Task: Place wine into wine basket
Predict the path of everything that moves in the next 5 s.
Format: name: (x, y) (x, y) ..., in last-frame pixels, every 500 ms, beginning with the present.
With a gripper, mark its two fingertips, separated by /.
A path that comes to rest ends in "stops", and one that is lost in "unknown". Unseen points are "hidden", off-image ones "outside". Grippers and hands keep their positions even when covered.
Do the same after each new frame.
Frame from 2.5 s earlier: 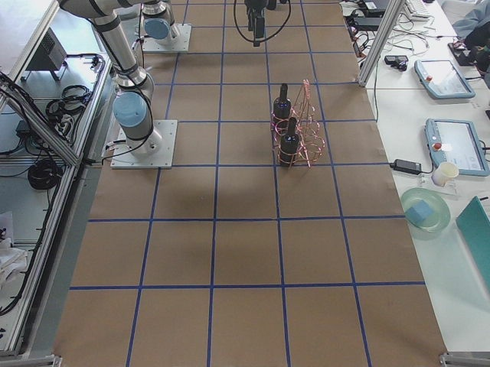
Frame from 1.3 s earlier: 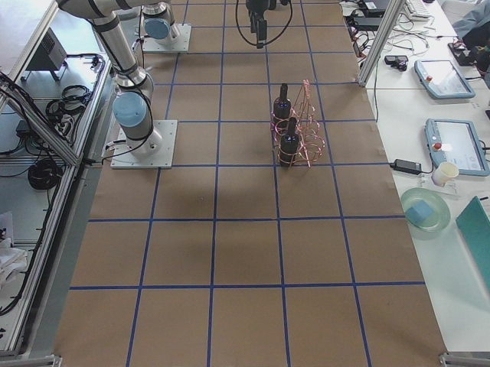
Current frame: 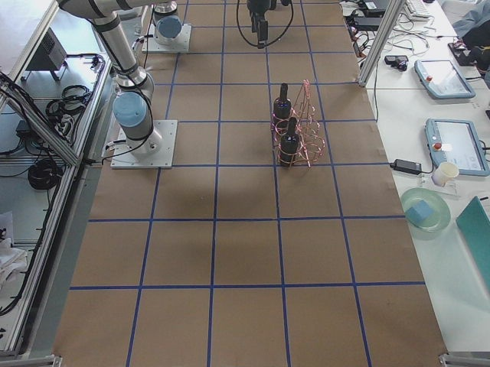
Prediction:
robot's left gripper: outside outside outside outside outside outside outside outside outside outside outside/(260, 0)

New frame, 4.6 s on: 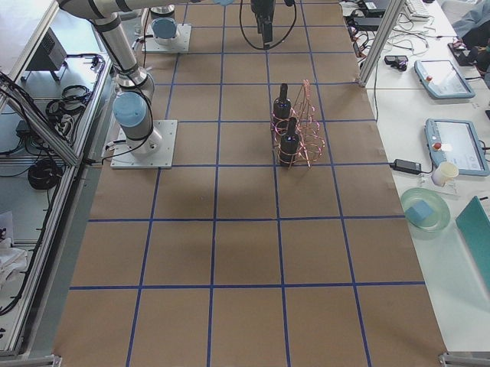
dark wine bottle: (262, 16) (254, 24) (246, 29) (239, 34) (232, 39) stops
robot's left gripper: outside outside/(257, 2) (245, 10)/(244, 13) (237, 15)/(235, 19) (234, 18)/(233, 21) (233, 19)/(232, 22) (234, 20)/(232, 23) (234, 19)/(233, 22) (235, 19)/(233, 22) (237, 15)/(235, 20) outside

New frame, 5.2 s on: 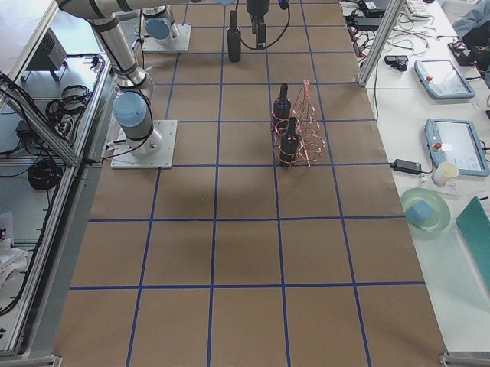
robot's right gripper: (256, 35)/(260, 51) (247, 17)/(249, 31) (233, 6)/(232, 19) (228, 4)/(226, 17) (228, 7)/(226, 19) (229, 13)/(228, 24) (231, 15)/(230, 25) (234, 15)/(233, 26) (235, 17)/(234, 26) (237, 20)/(236, 26) (236, 21)/(235, 25)

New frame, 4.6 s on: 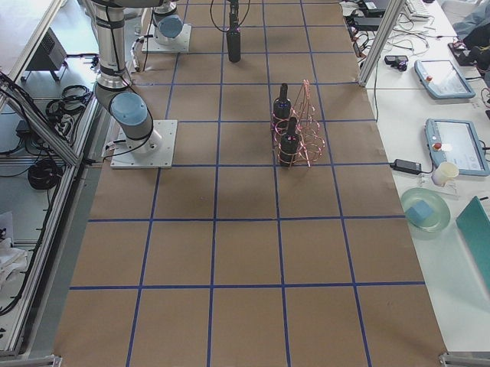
dark wine bottle: (234, 41) (234, 41) (234, 41) (234, 41) (234, 41) (234, 40) (234, 38) (234, 37) (236, 36) (237, 49) (238, 64)
robot's right gripper: (237, 21)/(236, 26) (236, 21)/(235, 25) (236, 18)/(235, 25) (235, 16)/(234, 28) (234, 20)/(233, 28) (234, 20)/(233, 26) (233, 21)/(232, 26) (233, 19)/(233, 24) (236, 17)/(235, 22) (243, 19)/(241, 24) (239, 35)/(238, 40)

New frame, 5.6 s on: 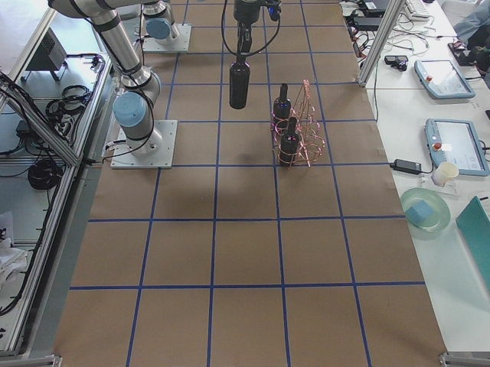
dark wine bottle: (239, 82) (258, 91) (278, 100) (287, 104) (293, 107) (294, 109) (293, 110) stops
robot's right gripper: (240, 55)/(241, 61) (256, 70)/(259, 76) (278, 75)/(281, 81) (289, 79)/(292, 85) (295, 83)/(298, 89) (296, 85)/(299, 91) (295, 86)/(299, 92) (295, 88)/(299, 94) stops

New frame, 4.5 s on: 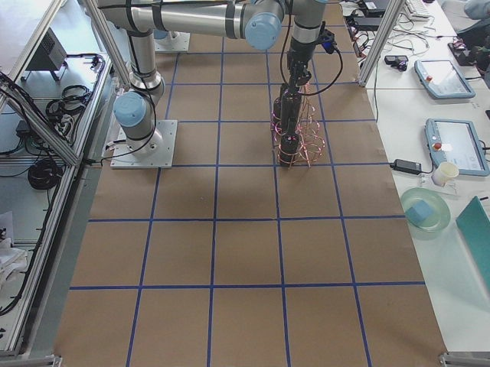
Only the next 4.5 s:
dark wine bottle: (290, 109) (290, 111) (290, 115) (288, 121) (286, 125) stops
robot's right gripper: (292, 86)/(295, 92) (292, 88)/(295, 94) (293, 91)/(296, 97) (290, 98)/(293, 104) (289, 101)/(292, 107) (286, 101)/(291, 111) (288, 92)/(294, 104) (267, 53)/(273, 70) (257, 30)/(258, 46) (258, 38)/(259, 54)

